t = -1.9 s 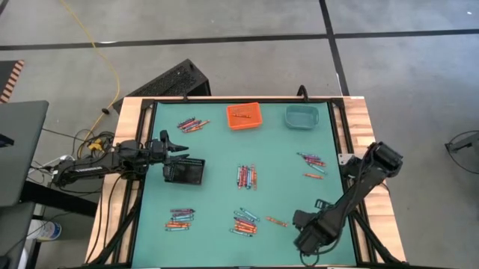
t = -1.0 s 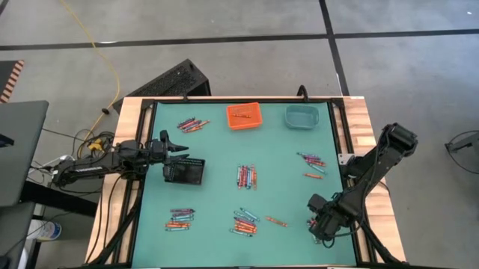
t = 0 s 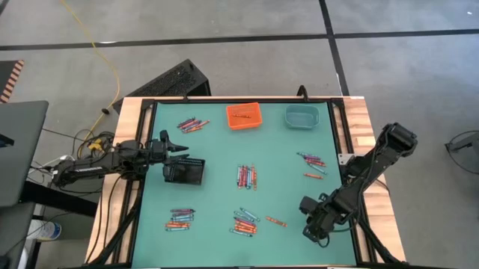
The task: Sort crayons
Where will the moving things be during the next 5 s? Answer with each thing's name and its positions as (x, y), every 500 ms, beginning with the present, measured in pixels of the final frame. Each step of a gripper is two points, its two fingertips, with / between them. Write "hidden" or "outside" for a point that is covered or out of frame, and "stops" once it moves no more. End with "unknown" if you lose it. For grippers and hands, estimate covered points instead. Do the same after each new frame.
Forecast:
robot's right gripper: (309, 225)/(311, 221) (303, 220)/(304, 217) (310, 182)/(312, 178) (314, 164)/(316, 161) (321, 168)/(323, 164) (318, 171)/(320, 167) (317, 174)/(319, 171) (320, 182)/(321, 179) (315, 180)/(316, 176) (314, 172)/(315, 169) (313, 167)/(313, 163)

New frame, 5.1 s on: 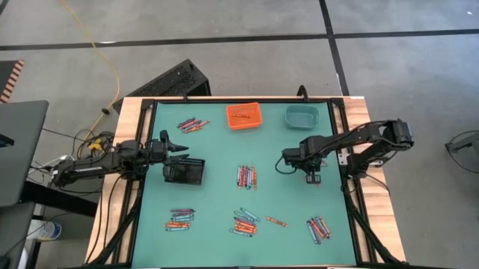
robot's right gripper: (313, 167)/(313, 163) (314, 169)/(314, 165) (314, 169)/(314, 165) (311, 169)/(311, 168) (293, 152)/(293, 152) (291, 117)/(291, 117) (297, 115)/(297, 113) (291, 112)/(292, 108) (256, 147)/(256, 143) (258, 175)/(256, 171) (256, 165)/(256, 161)

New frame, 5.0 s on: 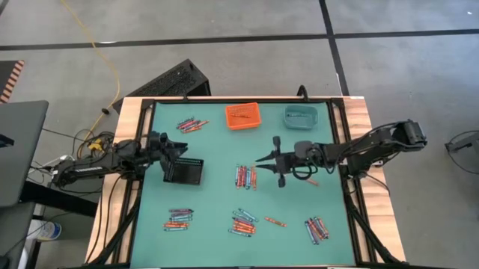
robot's left gripper: (187, 144)/(188, 147) (187, 149)/(188, 153) (196, 190)/(196, 195) (180, 206)/(181, 212) (177, 206)/(178, 212) (171, 205)/(172, 211) (174, 207)/(174, 208) (184, 197)/(184, 198) (181, 173)/(181, 174) (181, 168)/(181, 171) (183, 168)/(183, 172)
robot's right gripper: (256, 165)/(256, 161) (257, 163)/(257, 159) (257, 165)/(257, 161) (258, 171)/(258, 167) stops

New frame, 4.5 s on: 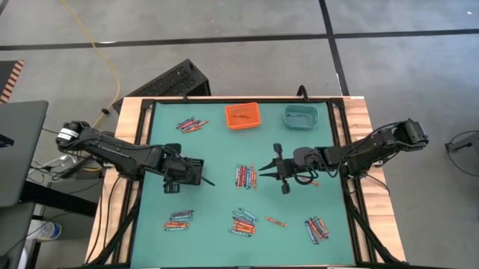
orange crayon: (200, 125) (200, 125) (200, 125) (200, 125) hidden (200, 125) (200, 125) (200, 125) (201, 124) (208, 122) (223, 119)
robot's left gripper: (181, 168)/(181, 171) (183, 168)/(183, 172) (213, 167)/(213, 170) (220, 164)/(220, 168) (208, 126)/(210, 129) (208, 120)/(209, 122) (208, 118)/(209, 121) (203, 122)/(204, 124) (202, 127)/(203, 128) (210, 119)/(211, 119) (235, 112)/(235, 112)

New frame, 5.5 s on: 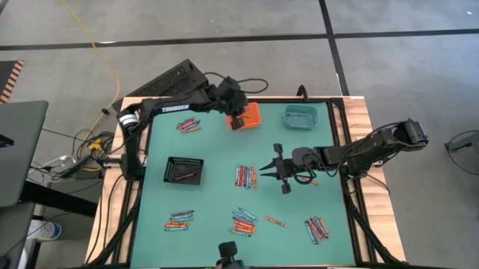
robot's left gripper: (244, 109)/(244, 109) (241, 110)/(242, 114) (218, 109)/(220, 115) (205, 139)/(206, 146) (200, 163)/(200, 170) (193, 166)/(192, 173) (193, 167)/(192, 174) (190, 170)/(190, 176) stops
robot's right gripper: (261, 174)/(260, 170) (261, 174)/(260, 170) (261, 174)/(261, 170) (262, 189)/(261, 185) (257, 207)/(256, 203) (255, 210)/(255, 207) (254, 214)/(255, 210) (248, 215)/(249, 206) (246, 214)/(247, 207) (246, 215)/(246, 208) (248, 210)/(248, 208)

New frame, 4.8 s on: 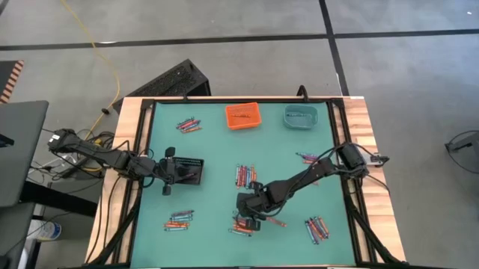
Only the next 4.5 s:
robot's left gripper: (190, 170)/(190, 177) (190, 170)/(190, 177) (192, 169)/(192, 175) (192, 160)/(193, 165) (191, 158)/(193, 163) (191, 158)/(193, 163) (191, 158)/(193, 163) (193, 172)/(192, 177) (193, 196)/(191, 202) (185, 226)/(183, 234)
robot's right gripper: (247, 213)/(248, 208) (248, 209)/(248, 209) (252, 190)/(252, 190) (274, 140)/(274, 139) (293, 112)/(293, 112) (295, 112)/(295, 110) (295, 117)/(296, 114) (282, 155)/(283, 152) (269, 184)/(270, 180) (268, 186)/(269, 182)

